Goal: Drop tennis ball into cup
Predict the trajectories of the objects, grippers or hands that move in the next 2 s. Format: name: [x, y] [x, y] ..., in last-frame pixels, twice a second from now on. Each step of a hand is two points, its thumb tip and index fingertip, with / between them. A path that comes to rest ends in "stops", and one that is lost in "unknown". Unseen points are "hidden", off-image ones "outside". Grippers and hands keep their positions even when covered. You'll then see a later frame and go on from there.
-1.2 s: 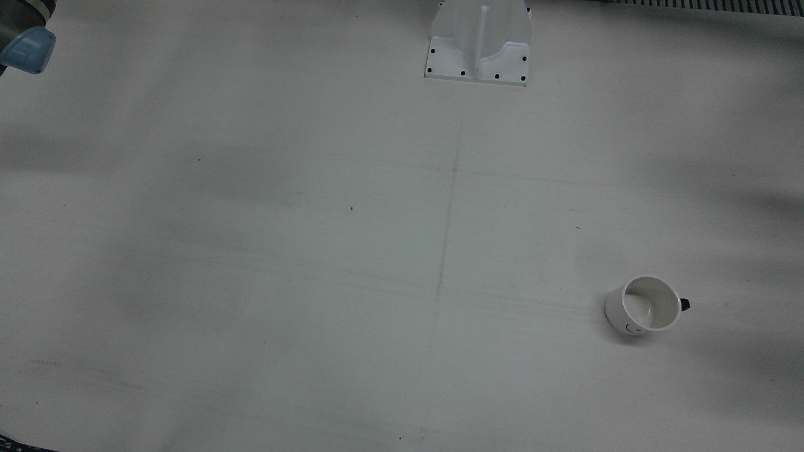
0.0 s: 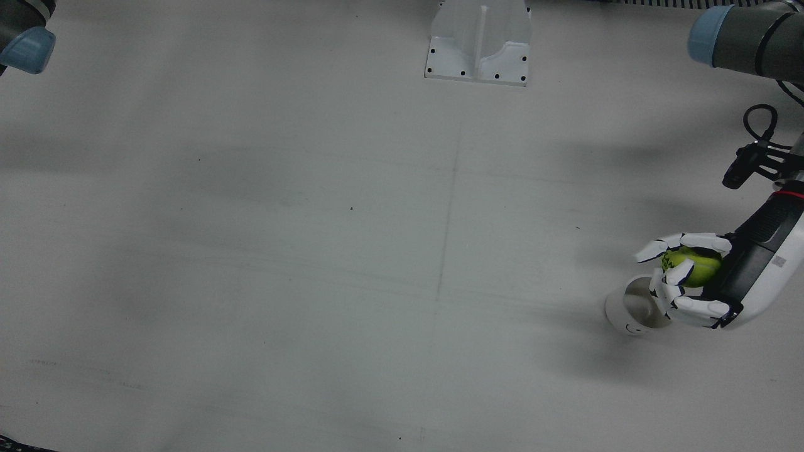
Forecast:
yellow-green tennis ball: [691, 264] [681, 274] [663, 292] [644, 310] [644, 310]
white and black robot hand: [637, 259]/[658, 270] [639, 263]/[652, 283] [644, 267]/[651, 309] [649, 269]/[655, 339] outside

